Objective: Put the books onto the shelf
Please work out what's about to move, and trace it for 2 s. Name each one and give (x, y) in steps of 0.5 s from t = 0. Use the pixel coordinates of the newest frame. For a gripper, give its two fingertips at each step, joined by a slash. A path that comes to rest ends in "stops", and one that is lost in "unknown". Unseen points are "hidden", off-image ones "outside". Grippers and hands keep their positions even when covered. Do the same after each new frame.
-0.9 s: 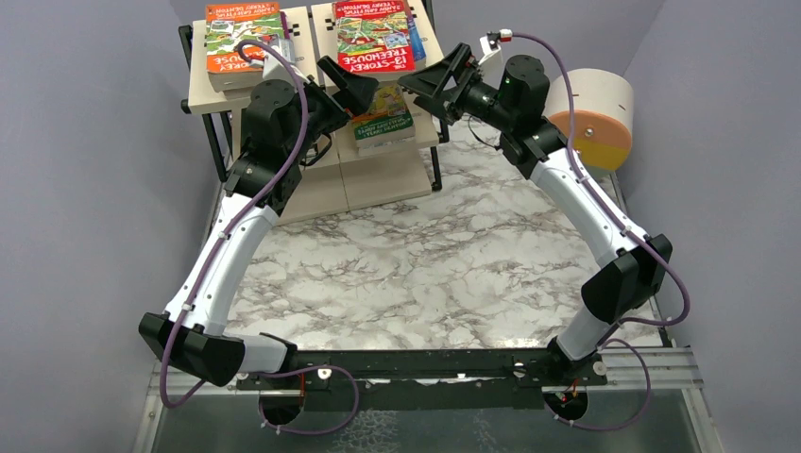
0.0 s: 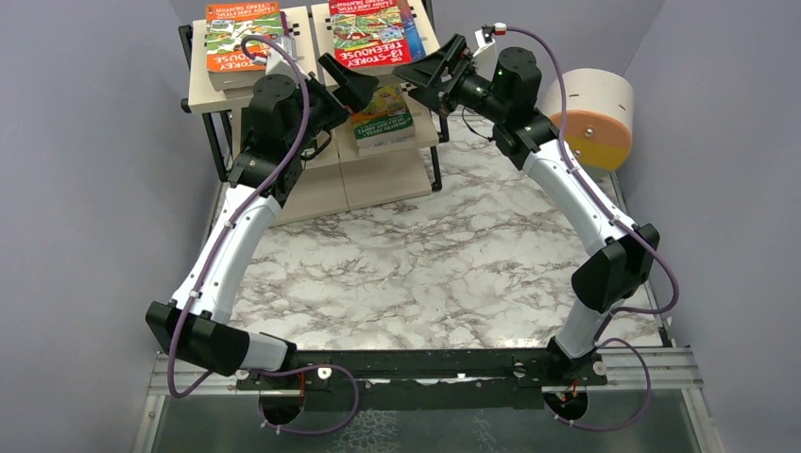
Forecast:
robot's left gripper: (343, 98)/(374, 78) (340, 93)/(370, 73) (340, 93)/(370, 72) (332, 133)/(361, 115) (322, 203)/(353, 190)
robot's right gripper: (396, 70)/(410, 91) (398, 65)/(411, 88) (398, 66)/(411, 88) (422, 118)/(438, 134) (462, 182)/(491, 184)

